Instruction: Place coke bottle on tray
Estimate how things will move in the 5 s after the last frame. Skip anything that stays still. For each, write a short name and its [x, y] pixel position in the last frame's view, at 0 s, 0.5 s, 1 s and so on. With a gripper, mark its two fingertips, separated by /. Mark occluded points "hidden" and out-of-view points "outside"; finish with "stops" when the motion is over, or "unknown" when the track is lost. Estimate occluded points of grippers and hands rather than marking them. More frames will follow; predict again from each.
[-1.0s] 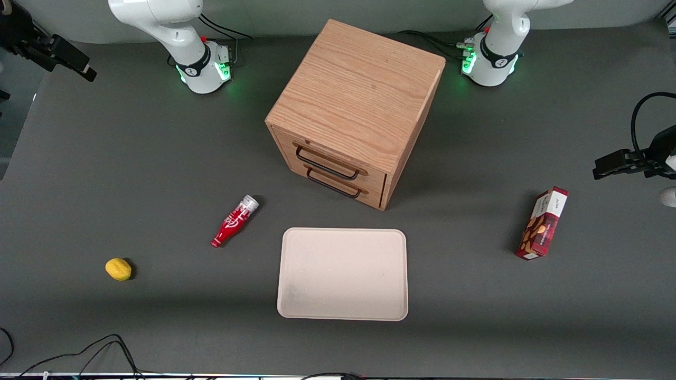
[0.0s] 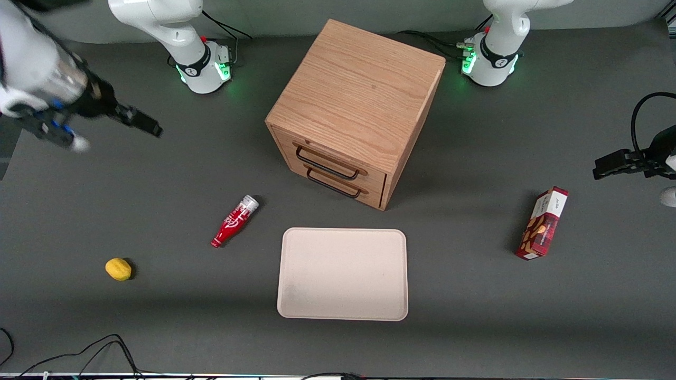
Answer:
red coke bottle: [236, 221] [236, 221] [236, 221] [236, 221] [235, 221] [229, 221] [199, 224] [224, 239] [260, 255] [289, 269] [296, 269]
gripper: [127, 119]/[159, 132] [189, 181]/[212, 200] [217, 202]/[235, 221] [228, 211]/[245, 229] [234, 216]/[245, 227] [230, 217]/[241, 227] [195, 218]/[212, 225] [248, 249]/[265, 253] [285, 263]/[300, 266] [283, 265]/[299, 268] [276, 265]/[302, 269]

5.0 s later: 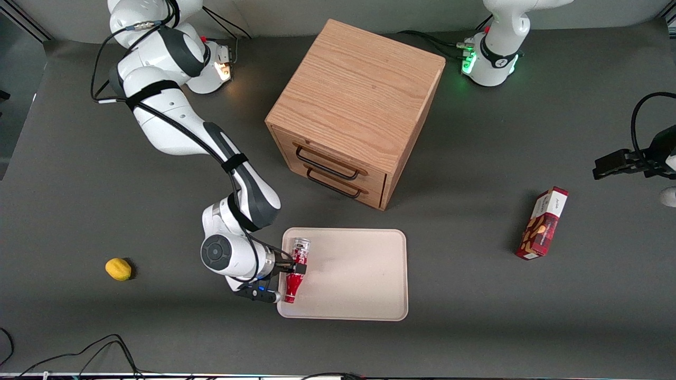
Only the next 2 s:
gripper: [276, 265]/[302, 269] [273, 268]/[299, 273] [190, 232]/[226, 238] [57, 129]/[97, 140] [68, 88]/[102, 97]

